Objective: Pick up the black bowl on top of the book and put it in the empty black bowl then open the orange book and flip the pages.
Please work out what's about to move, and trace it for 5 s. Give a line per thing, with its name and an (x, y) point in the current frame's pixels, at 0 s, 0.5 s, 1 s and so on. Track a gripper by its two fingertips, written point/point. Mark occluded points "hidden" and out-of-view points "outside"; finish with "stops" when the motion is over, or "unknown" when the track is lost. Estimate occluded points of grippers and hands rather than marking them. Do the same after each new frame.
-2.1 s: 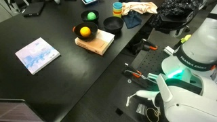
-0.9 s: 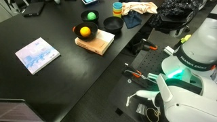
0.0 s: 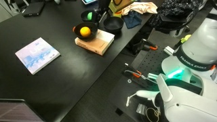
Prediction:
black bowl: (86, 32) (86, 32) (83, 30) (83, 30) (83, 30) (84, 30) (85, 30) (86, 29) (93, 21) (100, 14) (108, 15)
orange fruit: (85, 32) (85, 32) (84, 29) (84, 29) (84, 29) (85, 29) (86, 29) (87, 28) (94, 20) (101, 14) (108, 15)
gripper: (107, 20)/(97, 26) (106, 28)/(96, 33) (96, 27)/(84, 31) (95, 22)/(82, 25) (98, 24)/(86, 27) (99, 28)/(90, 30) (96, 29)/(93, 30) (97, 25)/(97, 25) (105, 21)/(104, 20) (112, 13)/(111, 12) (118, 18)/(117, 18)

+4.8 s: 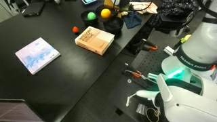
black bowl: (106, 14) (110, 17) (114, 22) (116, 25) (116, 25) (116, 25) (116, 25) (116, 25) (117, 24) stops
orange fruit: (106, 13) (110, 17) (114, 23) (115, 25) (115, 25) hidden hidden hidden hidden hidden hidden
black bowl: (113, 25) (113, 25) (114, 25) (116, 27) (116, 27) (116, 27) (116, 27) (116, 27) (117, 26) stops
gripper: (117, 15)/(116, 15) (119, 20)/(119, 20) (126, 20)/(124, 20) (128, 20)/(120, 19) (115, 20)/(103, 20) (102, 34)/(90, 38) (109, 45)/(100, 50) (107, 37)/(98, 42) (110, 32)/(102, 37) stops

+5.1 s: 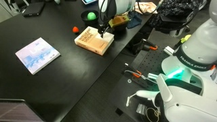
orange book: (95, 40) (94, 40) (94, 40) (93, 38) (92, 36) (92, 39) (90, 45) (88, 49) stops
gripper: (111, 34)/(102, 37) (110, 33)/(101, 35) (109, 32)/(100, 33) (105, 29)/(95, 29) (93, 28)/(82, 29) (83, 31)/(71, 33) (79, 37)/(67, 41) (90, 38)/(80, 42) (103, 35)/(94, 39) (109, 34)/(100, 39) (110, 33)/(101, 37)

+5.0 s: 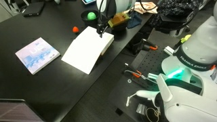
gripper: (110, 33)/(101, 37) (110, 33)/(102, 37) (110, 35)/(102, 39) (110, 35)/(101, 37) (108, 33)/(98, 35) (106, 33)/(96, 35) (105, 32)/(95, 34) (102, 31)/(94, 35) (98, 31)/(93, 34) (95, 31)/(92, 34) (88, 34)/(85, 37)

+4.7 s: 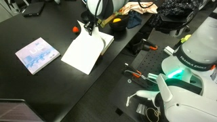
gripper: (93, 32)/(90, 35) (86, 36)/(84, 38) (81, 47)/(78, 50) (81, 56)/(78, 62) (84, 57)/(77, 66) (86, 54)/(80, 63) (88, 51)/(83, 60) (85, 60)/(81, 70) (82, 60)/(78, 71) (82, 45)/(79, 55) (90, 24)/(88, 36)

